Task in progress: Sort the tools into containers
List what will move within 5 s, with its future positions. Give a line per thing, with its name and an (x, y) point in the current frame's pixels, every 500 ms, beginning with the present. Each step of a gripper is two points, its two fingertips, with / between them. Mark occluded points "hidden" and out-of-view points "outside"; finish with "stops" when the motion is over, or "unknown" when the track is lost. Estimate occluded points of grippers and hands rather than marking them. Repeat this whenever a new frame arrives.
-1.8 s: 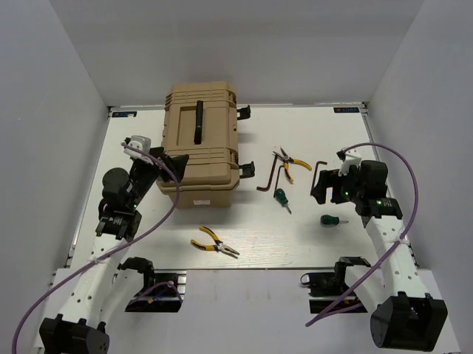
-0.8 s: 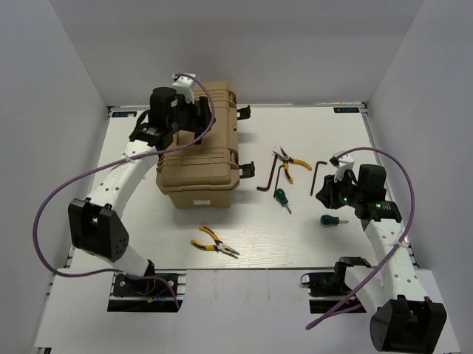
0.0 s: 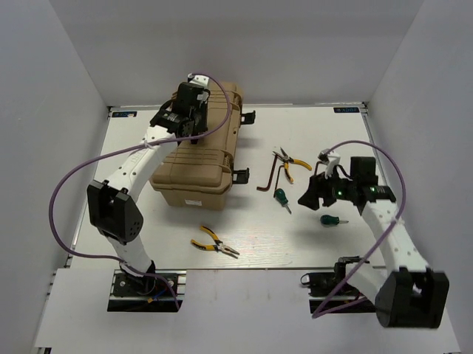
tan toolbox with hinged lid: (199, 147) (202, 146) (205, 146) (206, 142) (204, 140) (199, 140) (196, 141) (195, 142) (190, 142) (182, 142) (179, 142)
robot's left gripper: (197, 122)/(204, 123) (203, 122)/(210, 122) (204, 122)/(210, 122) (199, 112)/(205, 112) (162, 113)/(168, 111) (139, 120)/(147, 117) (97, 132)/(123, 119) (67, 125)/(92, 103) (104, 82)/(129, 75) (148, 90)/(166, 90) (184, 100)/(202, 104)
robot's right gripper: (298, 200)/(310, 194) (257, 161)/(264, 162) (248, 172)/(250, 173) (253, 172)/(256, 173) (255, 169)/(258, 169) (257, 166)/(260, 167) (261, 164)/(264, 164) (261, 164)/(264, 164) (257, 166)/(260, 167) (247, 174)/(250, 174) (239, 178)/(246, 178)

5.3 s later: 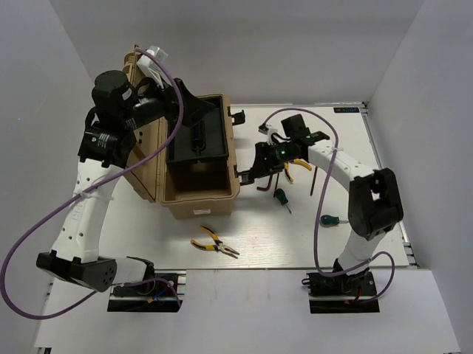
yellow-handled long-nose pliers: (214, 243) (214, 243) (214, 243) (214, 243) (214, 243) (214, 243) (214, 243) (214, 243) (216, 244) (228, 250) (254, 265)
robot's left gripper: (196, 98)/(214, 106) (222, 147)/(233, 162) (234, 224)/(235, 228) (242, 247)/(244, 254) (229, 240)/(233, 254) (213, 233)/(219, 243) (210, 233)/(218, 244) (208, 241)/(216, 252) (212, 242)/(219, 251) (220, 246)/(224, 251) (270, 250)/(271, 253)
robot's right gripper: (249, 177)/(258, 176) (280, 203)/(282, 201) (279, 209)/(283, 202) (287, 207)/(292, 201) (291, 204)/(296, 199) (293, 205)/(298, 200) (294, 204)/(299, 199) (296, 203)/(300, 199) (296, 203)/(300, 199) (296, 202)/(300, 199) (300, 200)/(305, 196)

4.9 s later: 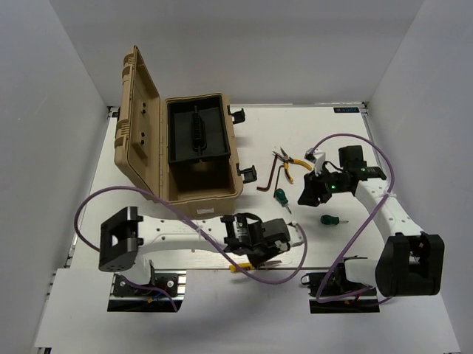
yellow-handled long-nose pliers: (253, 263) (258, 271) (258, 271) (258, 271) (257, 269) (258, 262) (241, 220) (212, 181) (210, 187) (210, 190) hidden
robot's left gripper: (260, 255)/(262, 260) (261, 226)/(261, 226) (251, 258)/(255, 266) (256, 268)/(260, 278) (253, 273)/(257, 280) (253, 271)/(255, 274) (256, 209)/(258, 212) (207, 163)/(210, 164) (203, 161)/(215, 166) (211, 156)/(225, 163) (219, 167)/(234, 178)
robot's right gripper: (298, 202)/(304, 197) (307, 195)/(311, 193) (309, 195)/(314, 193) (309, 195)/(314, 193) (309, 195)/(314, 193) (308, 197)/(316, 193) (314, 194)/(317, 193) (315, 193)/(317, 192) (310, 182)/(320, 179) (299, 170)/(308, 163) (302, 163)/(304, 161)

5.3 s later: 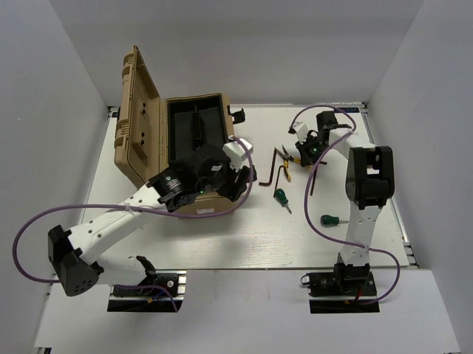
yellow-handled pliers with open jaws: (290, 161) (291, 161) (248, 161) (225, 167) (220, 177) hidden hidden hidden (220, 184) stops
robot's left gripper: (232, 176)/(246, 188) (244, 179)/(257, 192) (226, 154)/(241, 172) (220, 160)/(235, 178) (212, 165)/(227, 182) (234, 174)/(238, 178) (274, 182)/(285, 192) (271, 200)/(289, 207) (275, 198)/(294, 200) (273, 198)/(291, 199) (278, 196)/(285, 196)
robot's right gripper: (303, 164)/(303, 164) (307, 166)/(308, 165) (256, 159)/(256, 158) (233, 169)/(233, 167) (229, 170)/(231, 164) (237, 164)/(237, 164) (317, 163)/(324, 160) (318, 195)/(334, 193) (324, 202)/(340, 201) stops

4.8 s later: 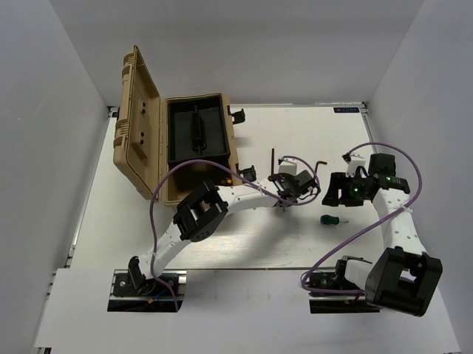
green stubby screwdriver: (332, 220) (332, 220) (332, 220) (332, 220) (332, 220) (332, 220) (331, 219) (309, 200) (234, 142) (198, 107) hidden
robot's left gripper: (278, 196)/(285, 196) (282, 186)/(290, 188) (224, 113)/(233, 112) (177, 123)/(185, 122) (168, 131)/(187, 128) (197, 124)/(203, 125) (191, 143)/(211, 148) (199, 150)/(217, 160) (203, 130)/(220, 147) (206, 126)/(223, 143) (205, 130)/(222, 147)
robot's right gripper: (323, 202)/(338, 202) (323, 202)/(340, 202) (329, 206)/(333, 205) (324, 206)/(336, 205) (326, 212)/(342, 209) (328, 228)/(339, 217) (326, 226)/(332, 214) (312, 198)/(316, 191) (225, 145)/(229, 139) (189, 113)/(193, 110) (169, 135)/(173, 131)

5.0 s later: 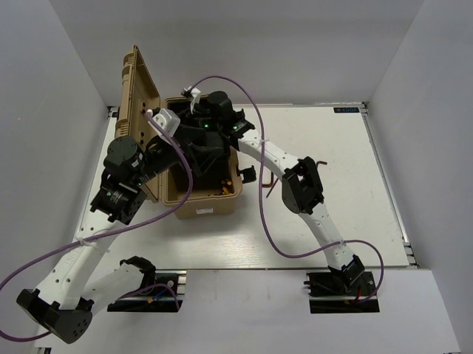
large brown hex key: (271, 170) (271, 170) (271, 170) (271, 170) (271, 170) (271, 170) (271, 167) (257, 127) hidden (210, 133) (211, 136)
robot's left gripper: (205, 130)/(222, 148) (208, 135)/(222, 148) (264, 129)/(267, 132) (273, 156)/(286, 163) (266, 159)/(279, 165) (270, 166)/(275, 168) (274, 165)/(276, 166) (280, 111)/(283, 112) (198, 104)/(201, 104) (207, 112)/(210, 112) (202, 114)/(220, 114)
robot's right gripper: (169, 136)/(174, 131) (180, 122)/(186, 115) (295, 86)/(304, 83) (329, 170)/(329, 170) (323, 177)/(323, 177) (323, 173)/(323, 173) (319, 172)/(329, 177) (323, 176)/(327, 177) (323, 177)/(324, 177) (318, 180)/(323, 182) (318, 178)/(328, 180)

